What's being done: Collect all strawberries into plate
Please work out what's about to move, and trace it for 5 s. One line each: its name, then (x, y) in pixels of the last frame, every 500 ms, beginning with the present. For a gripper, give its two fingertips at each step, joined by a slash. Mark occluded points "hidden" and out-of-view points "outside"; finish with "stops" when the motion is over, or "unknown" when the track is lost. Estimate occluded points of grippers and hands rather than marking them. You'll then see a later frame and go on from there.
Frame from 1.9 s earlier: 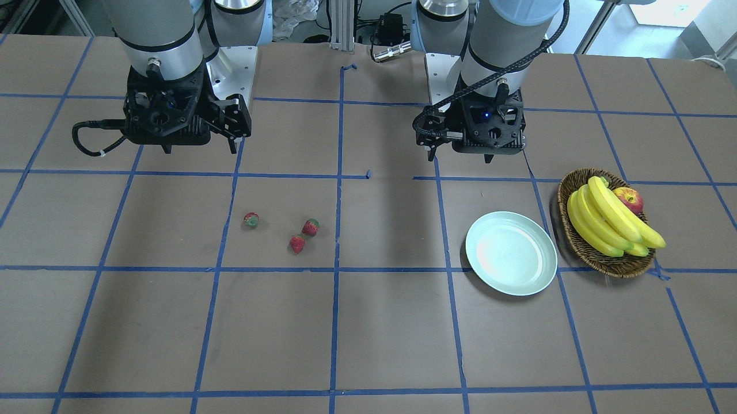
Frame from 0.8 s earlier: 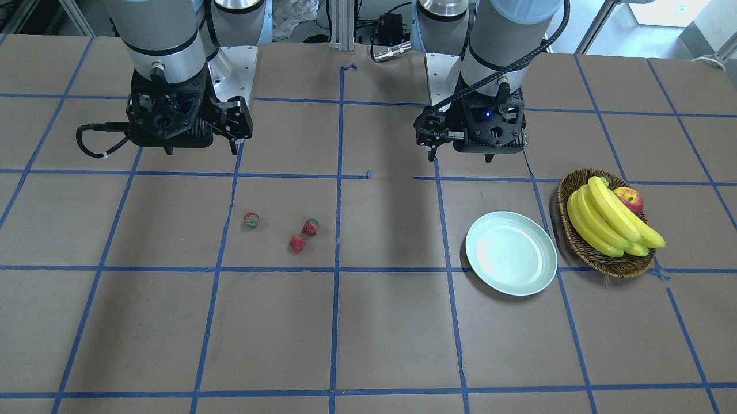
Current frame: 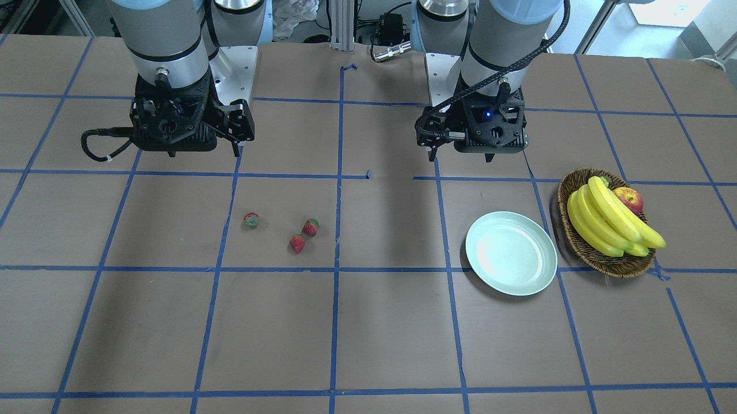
robot's right gripper: (235, 152)/(176, 152) (237, 152)/(178, 153) (239, 153)/(181, 154) (241, 155)/(185, 156) (250, 173)/(198, 175) (259, 183)/(214, 187) (269, 190)/(228, 199) (270, 196)/(231, 208) (270, 200)/(232, 212) (270, 204)/(234, 216) (261, 211)/(238, 219)

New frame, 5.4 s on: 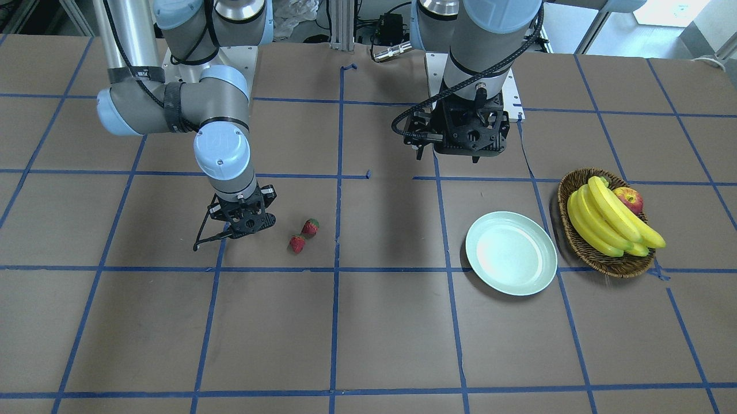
strawberry with green top: hidden hidden (285, 230) (315, 232) (344, 234) (353, 232) (357, 230) (362, 227) stops
robot's right gripper: (254, 214)/(242, 218) (254, 222)/(241, 226) (295, 220)/(282, 223) (334, 218)/(322, 223) (351, 227)/(340, 231) (359, 226)/(348, 231) (364, 223)/(353, 228) (371, 210)/(334, 224) (335, 221)/(292, 229) (313, 227)/(270, 224) (316, 234)/(280, 215)

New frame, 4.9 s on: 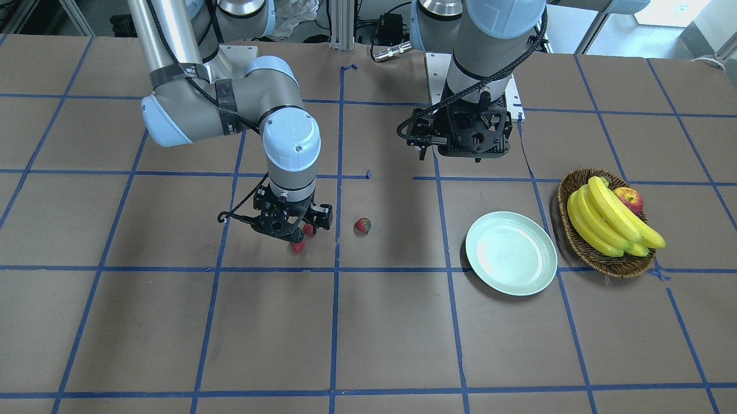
red strawberry: (310, 228) hidden hidden hidden hidden hidden hidden (320, 228) (340, 230) (364, 232) (382, 231)
robot's left gripper: (474, 158)/(424, 156) (473, 158)/(423, 156) (471, 158)/(422, 156) (472, 158)/(422, 156) (471, 158)/(422, 156) (470, 157)/(421, 155) (472, 155)/(422, 153) (475, 151)/(425, 149) (476, 149)/(425, 147) (480, 143)/(430, 141) (507, 137)/(456, 136)
robot's right gripper: (314, 230)/(276, 216) (316, 241)/(288, 214) (314, 238)/(292, 208) (318, 247)/(302, 215) (315, 244)/(300, 213) (315, 239)/(305, 219) (313, 239)/(307, 228) (330, 232)/(322, 222) (375, 230)/(365, 221) (387, 236)/(376, 228) (386, 237)/(375, 229)

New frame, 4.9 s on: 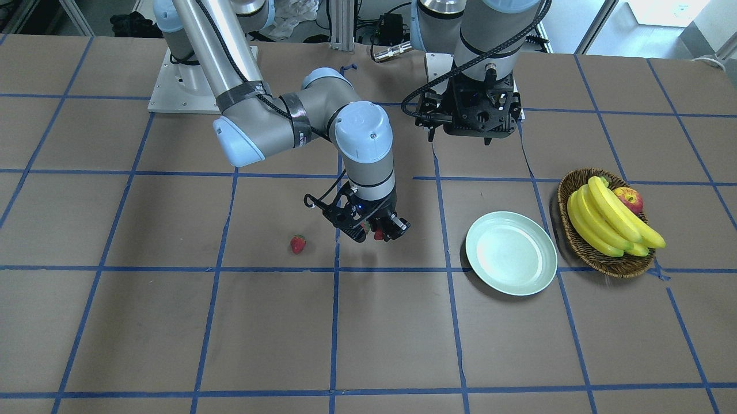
red strawberry: (381, 233) (385, 226) (389, 218) (394, 210) stops
robot's left gripper: (498, 137)/(446, 136) (533, 140)/(482, 141) (564, 157)/(515, 162) (562, 166)/(513, 170) (542, 167)/(492, 171) (518, 159)/(468, 164) (510, 153)/(459, 159) stops
robot's right gripper: (386, 237)/(375, 229) (390, 234)/(379, 227) (389, 231)/(379, 224) (394, 233)/(374, 219) (389, 224)/(353, 205) (344, 224)/(305, 207) (314, 228)/(273, 214) (301, 253)/(261, 237) (315, 255)/(278, 240) (312, 249)/(277, 235) (301, 246)/(286, 240)

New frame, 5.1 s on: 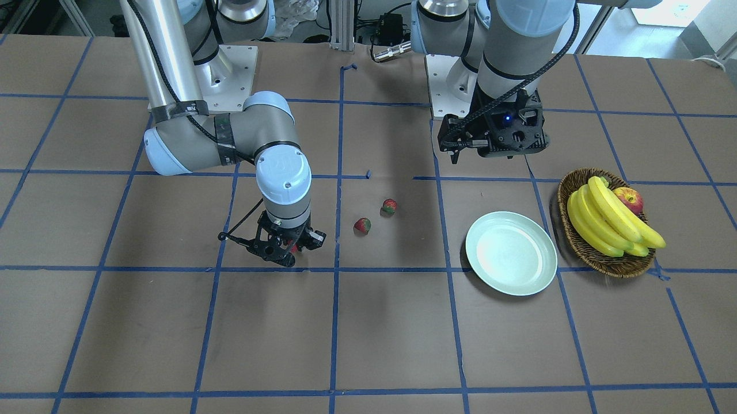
red strawberry: (295, 245) (324, 241) (353, 238) (373, 239) (385, 244) (394, 248) stops
robot's left gripper: (506, 155)/(456, 160) (507, 154)/(457, 160) (511, 153)/(460, 158) (514, 150)/(462, 156) (514, 150)/(463, 155) (514, 150)/(463, 156) (512, 151)/(461, 156) (508, 153)/(457, 158) (503, 167)/(453, 172) (489, 178)/(440, 182) (473, 196)/(425, 196)
robot's right gripper: (300, 246)/(287, 241) (313, 248)/(300, 243) (362, 238)/(348, 234) (385, 243)/(372, 239) (392, 241)/(378, 238) (403, 234)/(365, 226) (356, 226)/(312, 219) (257, 205)/(205, 197) (198, 196)/(141, 185) (203, 141)/(146, 131) (212, 126)/(155, 120)

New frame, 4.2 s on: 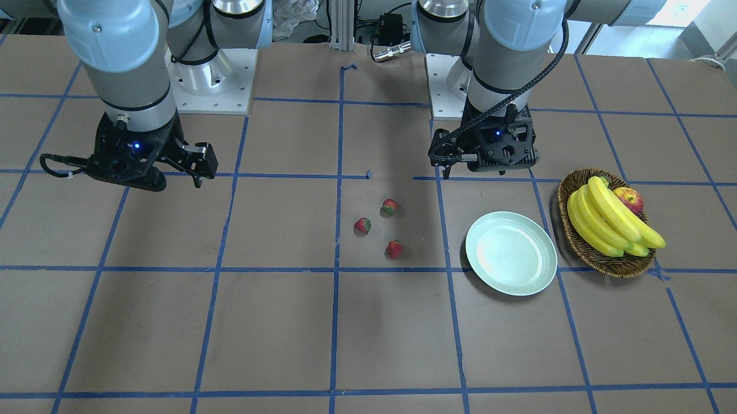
red strawberry: (394, 248) (394, 248) (394, 248) (394, 248) (394, 248) hidden hidden hidden (394, 249) (396, 250) (414, 251)
robot's left gripper: (499, 170)/(449, 175) (486, 183)/(437, 186) (465, 201)/(418, 199) (447, 224)/(402, 220) (431, 245)/(389, 236) (419, 255)/(380, 246) (411, 260)/(374, 251) (408, 257)/(376, 249) (408, 252)/(384, 246) (403, 250)/(390, 247) (414, 252)/(400, 249)
robot's right gripper: (197, 182)/(141, 170) (204, 131)/(148, 122) (218, 123)/(162, 120) (228, 121)/(173, 122) (228, 124)/(174, 124) (226, 125)/(172, 125) (227, 130)/(174, 130) (228, 134)/(176, 134) stops

